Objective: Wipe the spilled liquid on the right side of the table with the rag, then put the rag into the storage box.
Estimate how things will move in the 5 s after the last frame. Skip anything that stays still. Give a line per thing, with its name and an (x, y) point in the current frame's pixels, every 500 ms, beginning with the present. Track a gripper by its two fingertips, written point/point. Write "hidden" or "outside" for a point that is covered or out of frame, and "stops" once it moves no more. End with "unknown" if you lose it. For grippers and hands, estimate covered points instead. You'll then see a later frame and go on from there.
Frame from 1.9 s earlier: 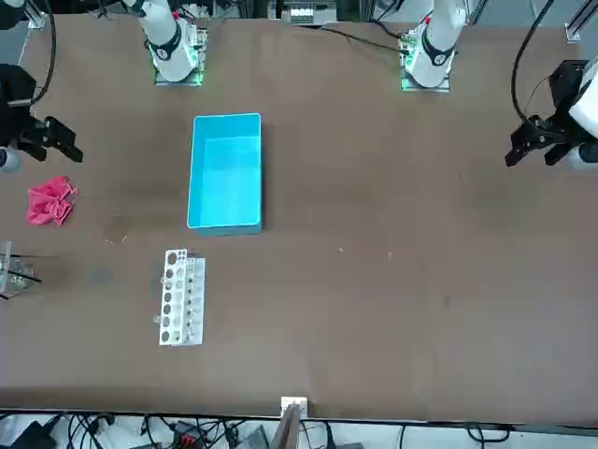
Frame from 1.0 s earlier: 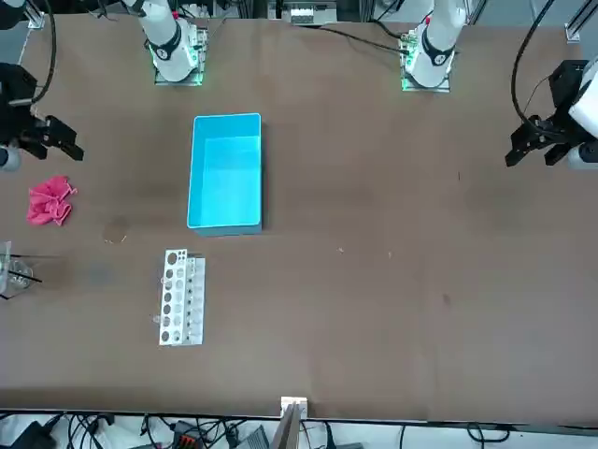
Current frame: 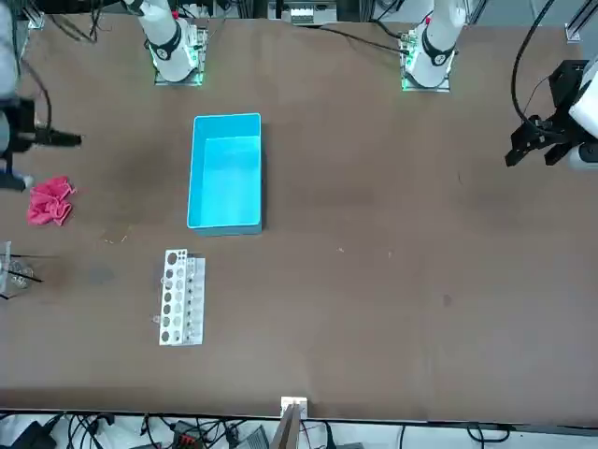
left gripper: (80, 141)/(62, 139) (71, 197)/(56, 196) (49, 189)/(32, 192) (40, 185)/(25, 190) (49, 182)/(35, 192) (45, 176)/(35, 192) (45, 176)/(37, 192) (43, 177)/(37, 190) (40, 181)/(36, 189) (41, 186)/(35, 190) (57, 185)/(53, 189)

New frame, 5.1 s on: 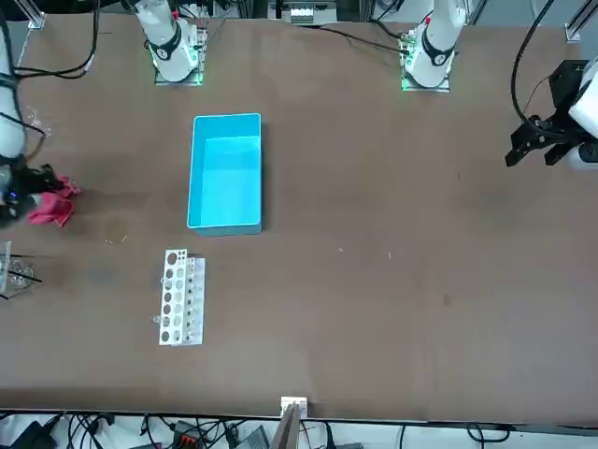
pink rag: (52, 201) (102, 216) (134, 224) (136, 224) (132, 222) (128, 221) (100, 219) (69, 212) (51, 210) (42, 215) (36, 219)
left gripper: (63, 184)/(59, 189) (128, 202)/(125, 207) (164, 212)/(162, 216) (163, 215)/(162, 220) (132, 204)/(130, 209) (101, 210)/(100, 215) (59, 205)/(58, 210) (36, 199)/(36, 204) outside outside (6, 195)/(4, 199)

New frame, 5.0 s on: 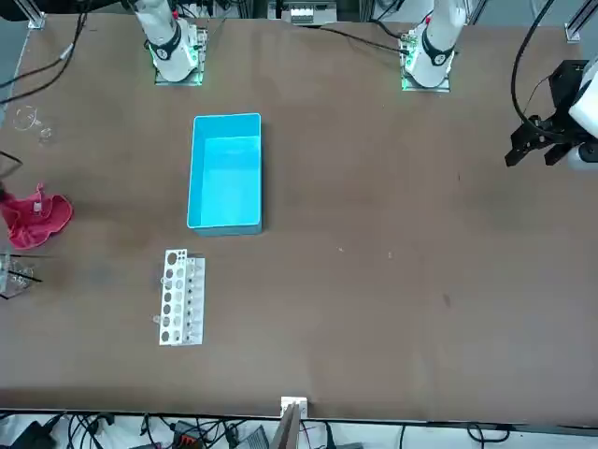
pink rag: (36, 219) (42, 220) (82, 227) (112, 233) (136, 237) (141, 234) (139, 231) (144, 227) (159, 221) (161, 220) (148, 223)
left gripper: (6, 195)/(4, 199) (52, 204)/(50, 209) (110, 221)/(108, 225) (143, 234)/(142, 239) (164, 233)/(163, 238) (174, 224)/(173, 228) (164, 197)/(164, 202) (163, 186)/(163, 191) (160, 179)/(161, 183) (141, 187)/(142, 192) (110, 203)/(109, 208)

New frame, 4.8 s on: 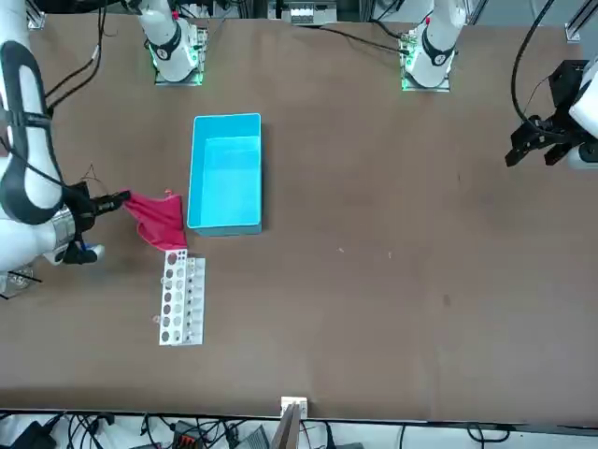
pink rag: (160, 220) (136, 226) (101, 228) (84, 226) (81, 221) (92, 213) (108, 172) (118, 131) (185, 130) (205, 147) (214, 175)
left gripper: (130, 194)/(130, 198) (90, 212)/(89, 217) (43, 206)/(42, 210) (29, 198)/(28, 203) (34, 188)/(33, 193) (57, 176)/(56, 181) (64, 119)/(62, 124) (90, 73)/(87, 79) (146, 71)/(142, 77) (177, 91)/(173, 96) (188, 105)/(170, 109)

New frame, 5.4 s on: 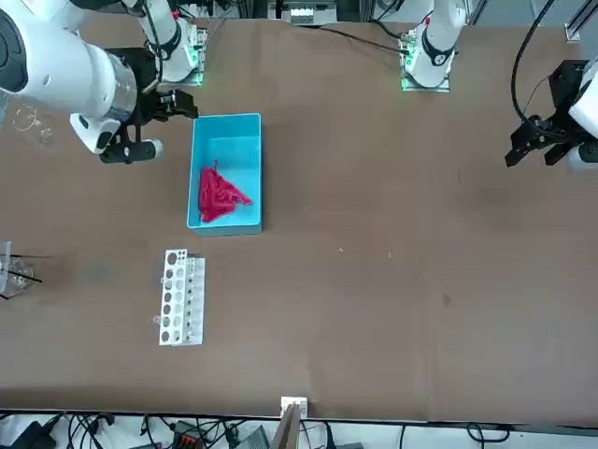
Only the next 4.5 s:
left gripper: (197, 116)/(168, 118) (169, 135)/(140, 134) (134, 158)/(107, 152) (105, 167)/(73, 163) (87, 173)/(51, 173) (84, 168)/(48, 167) (80, 158)/(45, 156) (82, 156)/(46, 155) (87, 157)/(50, 156) (92, 157)/(55, 157)

